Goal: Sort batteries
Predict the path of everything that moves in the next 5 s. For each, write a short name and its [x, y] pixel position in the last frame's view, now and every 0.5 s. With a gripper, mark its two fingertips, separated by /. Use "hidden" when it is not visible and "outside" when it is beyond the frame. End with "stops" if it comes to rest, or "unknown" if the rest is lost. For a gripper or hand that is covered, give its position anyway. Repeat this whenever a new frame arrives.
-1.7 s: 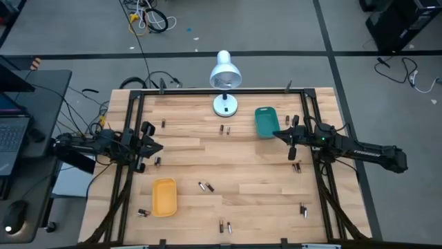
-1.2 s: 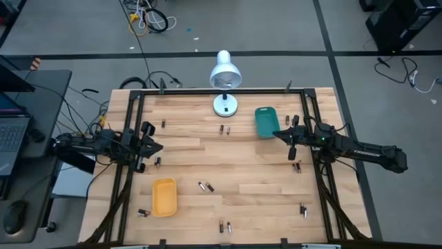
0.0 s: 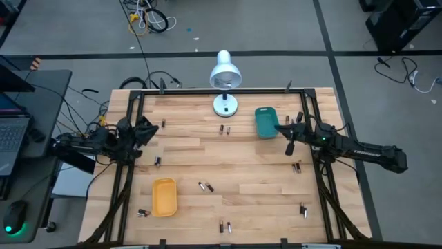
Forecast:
robot's left gripper: [160, 127]/[159, 128] [162, 117]/[162, 117] [158, 112]/[158, 112] [155, 108]/[158, 109] [159, 118]/[165, 118] [160, 131]/[166, 129] [161, 120]/[168, 121] [160, 117]/[169, 119] [158, 118]/[167, 120] [160, 122]/[167, 124] [163, 123]/[164, 123]
robot's right gripper: [275, 126]/[275, 125] [288, 105]/[288, 105] [296, 99]/[296, 99] [298, 99]/[298, 99] [289, 93]/[289, 93] [282, 82]/[282, 82] [274, 82]/[274, 82] [268, 88]/[269, 90] [267, 90]/[269, 92] stops

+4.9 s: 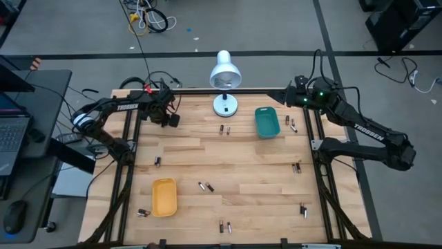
black and copper battery: [163, 124] [160, 130] hidden hidden hidden hidden [163, 212] stops
robot's left gripper: [163, 124]/[165, 124] [160, 127]/[162, 127] [165, 150]/[167, 150] [167, 177]/[169, 179] [166, 191]/[168, 194] [165, 191]/[167, 196] [158, 163]/[158, 169] [165, 148]/[168, 152] [159, 157]/[163, 160] [159, 160]/[163, 162] [164, 160]/[168, 162]
robot's right gripper: [267, 93]/[267, 94] [265, 96]/[266, 96] [257, 100]/[258, 99] [253, 102]/[253, 102] [253, 102]/[253, 102] [252, 103]/[253, 103] [252, 103]/[252, 103] [249, 110]/[250, 110] [252, 118]/[254, 117] stops

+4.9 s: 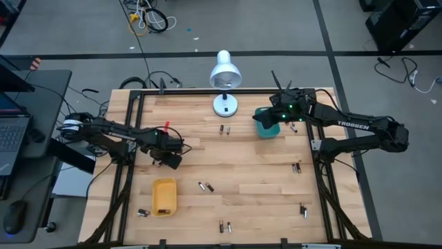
black and copper battery: [160, 163] [160, 164] [158, 167] [158, 168] hidden hidden hidden hidden hidden hidden [164, 207]
silver battery: [154, 161] [153, 161] [153, 161] [153, 162] hidden hidden hidden hidden [181, 136] [185, 131] [192, 125]
robot's left gripper: [163, 159]/[167, 161] [164, 161]/[166, 162] [167, 160]/[168, 161] [152, 161]/[155, 167] [155, 165]/[157, 172] [156, 164]/[158, 170] [162, 159]/[163, 161] [173, 154]/[174, 157] [175, 159]/[177, 161] [170, 184]/[173, 186] [163, 189]/[167, 193]
robot's right gripper: [253, 118]/[255, 116] [253, 118]/[255, 117] [252, 117]/[255, 116] [252, 117]/[254, 116] [251, 117]/[254, 116] [252, 117]/[254, 116] [252, 115]/[255, 114] [249, 123]/[252, 123] [248, 131]/[250, 130] [248, 145]/[250, 143] [249, 154]/[251, 150]

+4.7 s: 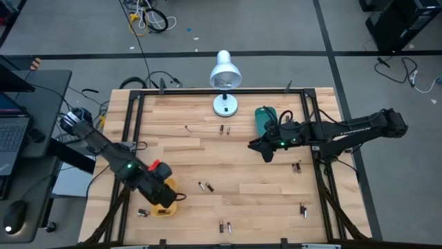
silver battery: [188, 129] [195, 122] [202, 116] [207, 109] [209, 108] stops
silver battery: [142, 215] [142, 215] hidden hidden hidden hidden hidden hidden hidden hidden [152, 234]
robot's left gripper: [167, 190]/[169, 193] [160, 189]/[165, 193] [143, 199]/[149, 202] [147, 205]/[150, 215] [145, 203]/[145, 213] [143, 205]/[143, 215] [145, 206]/[144, 214] [147, 208]/[147, 214] [154, 204]/[155, 210] stops
robot's right gripper: [248, 147]/[250, 144] [250, 157]/[251, 153] [253, 161]/[254, 158] [253, 159]/[254, 156] [252, 158]/[254, 154] [252, 158]/[254, 154] [252, 155]/[254, 152] [251, 153]/[253, 150] stops

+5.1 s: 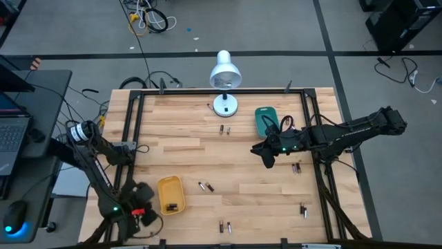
silver battery: [152, 234] [149, 244] stops
robot's left gripper: [149, 197]/[152, 202] [145, 197]/[149, 200] [146, 202]/[151, 204] [142, 179]/[147, 182] [134, 186]/[139, 189] [133, 187]/[137, 190] [136, 188]/[137, 189] [140, 192]/[140, 193] [138, 217]/[140, 224] [131, 222]/[132, 230] [129, 224]/[128, 234]

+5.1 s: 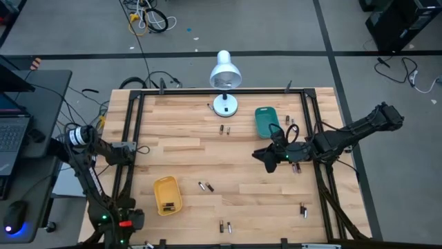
robot's left gripper: [130, 224]/[128, 234] [134, 225]/[132, 236] [135, 226]/[135, 230] [134, 226]/[133, 232] [132, 225]/[131, 231] [132, 226]/[132, 229] [134, 223]/[134, 227] [157, 206]/[158, 210] [172, 187]/[173, 190] [170, 179]/[174, 185] [197, 152]/[203, 156]

